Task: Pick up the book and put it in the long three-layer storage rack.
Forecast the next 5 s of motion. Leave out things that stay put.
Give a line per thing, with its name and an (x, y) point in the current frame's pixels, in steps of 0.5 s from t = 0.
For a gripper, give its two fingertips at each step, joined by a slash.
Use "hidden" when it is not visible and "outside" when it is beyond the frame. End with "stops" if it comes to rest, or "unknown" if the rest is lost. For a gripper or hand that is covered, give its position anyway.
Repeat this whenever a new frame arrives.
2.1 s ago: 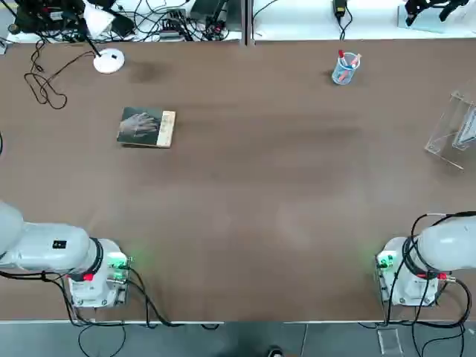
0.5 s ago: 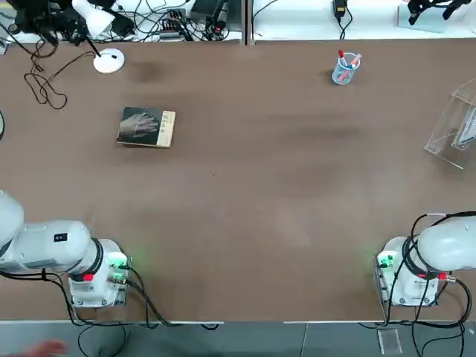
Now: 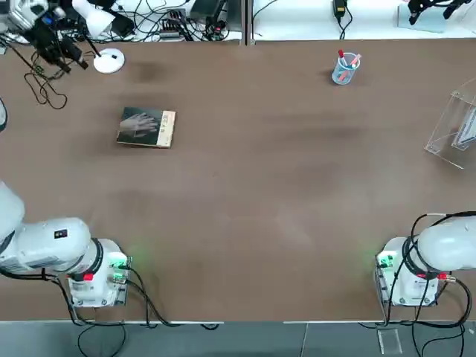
left gripper: (86, 67)/(69, 71) (97, 86)/(85, 93) (105, 97)/(95, 104) (110, 100)/(101, 106) (118, 100)/(112, 106) (123, 103)/(119, 109) (126, 106)/(122, 112) (128, 107)/(124, 114) (131, 108)/(128, 116) (135, 109)/(131, 117) (135, 109)/(132, 117)
right gripper: (412, 24)/(446, 18) (412, 23)/(447, 18) (413, 23)/(448, 17) (415, 20)/(451, 14) (415, 20)/(451, 14) (415, 20)/(451, 14) (415, 20)/(451, 14) (416, 19)/(451, 14) (422, 16)/(457, 11) stops

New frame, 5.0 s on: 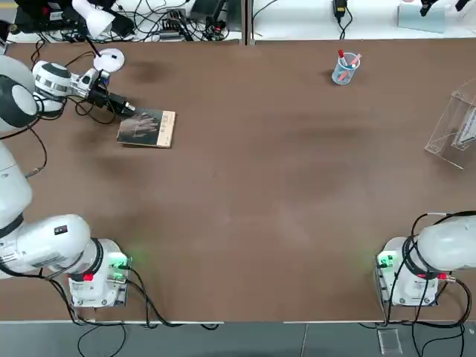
dark green book with cream stripe: (147, 127) (149, 128) (150, 129) (152, 130) (152, 126) (161, 111) (180, 89) (202, 69) (220, 58) (241, 52) (258, 53)
left gripper: (135, 109)/(132, 117) (137, 112)/(134, 117) (138, 113)/(135, 117) (139, 114)/(136, 117) (140, 109)/(138, 112) (148, 92)/(146, 96) (165, 69)/(162, 73) (184, 48)/(181, 52) (200, 38)/(197, 42) (221, 32)/(218, 35) (237, 30)/(234, 34)
right gripper: (423, 15)/(458, 10) (423, 15)/(458, 10) (422, 16)/(457, 10) (421, 17)/(457, 11) (420, 18)/(456, 13) (416, 18)/(452, 14) (413, 20)/(448, 15) stops

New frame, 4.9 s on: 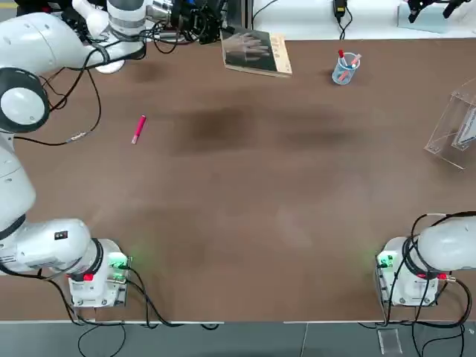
dark green book with cream stripe: (256, 52) (269, 56) (283, 48) (289, 50) (294, 53) (298, 55) (300, 56) (301, 57) stops
left gripper: (234, 30)/(231, 33) (248, 32)/(245, 36) (259, 27)/(256, 30) (265, 29)/(262, 33) (270, 32)/(268, 36) (275, 34)/(272, 38) (276, 35)/(273, 39) stops
right gripper: (411, 22)/(445, 18) (411, 22)/(445, 18) (411, 22)/(445, 19) (408, 21)/(437, 27) (406, 20)/(428, 35) (402, 20)/(418, 42) (390, 24)/(399, 50) (378, 28)/(381, 58) (369, 31)/(368, 62) (363, 33)/(360, 63) (356, 36)/(352, 65)

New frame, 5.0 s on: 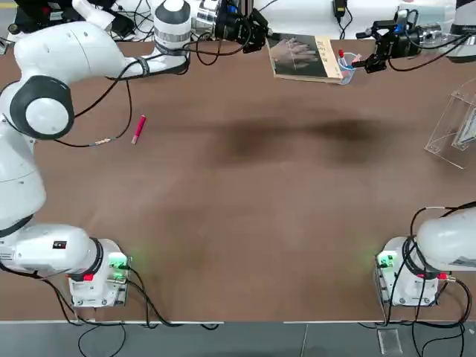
dark green book with cream stripe: (304, 57) (304, 57) (304, 57) (304, 57) (306, 57) (308, 57) (308, 57) (311, 55) (324, 55) (355, 58) (391, 57)
left gripper: (280, 36)/(277, 39) (280, 36)/(277, 39) (280, 35)/(277, 39) (280, 35)/(277, 39) (281, 35)/(278, 39) (283, 37)/(280, 40) (283, 37)/(280, 41) (283, 32)/(276, 45) (280, 22)/(273, 45) (267, 16)/(257, 41) (233, 12)/(224, 37)
right gripper: (356, 36)/(352, 65) (347, 37)/(343, 66) (342, 41)/(340, 69) (338, 45)/(341, 71) (333, 46)/(340, 70) (327, 52)/(337, 68) (324, 60)/(329, 65) (328, 57)/(332, 62) (343, 52)/(346, 56) (373, 50)/(376, 54) (409, 46)/(412, 50)

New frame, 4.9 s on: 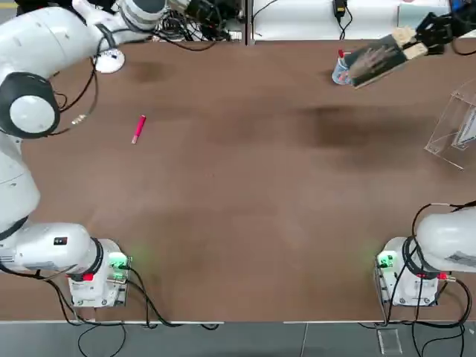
dark green book with cream stripe: (385, 57) (416, 58) (443, 62) (456, 72) (464, 83) (469, 90) (472, 95) (475, 97) (475, 100) stops
left gripper: (239, 11)/(229, 37) (209, 13)/(202, 36) (177, 11)/(172, 32) (151, 6)/(144, 27) (138, 9)/(127, 30) (126, 17)/(111, 33) (112, 29)/(94, 37) (101, 39)/(76, 40) (92, 44)/(61, 42) (85, 44)/(52, 43) (83, 44)/(51, 42)
right gripper: (402, 46)/(405, 51) (434, 45)/(437, 49) (459, 47)/(462, 51) outside outside outside outside outside outside outside outside

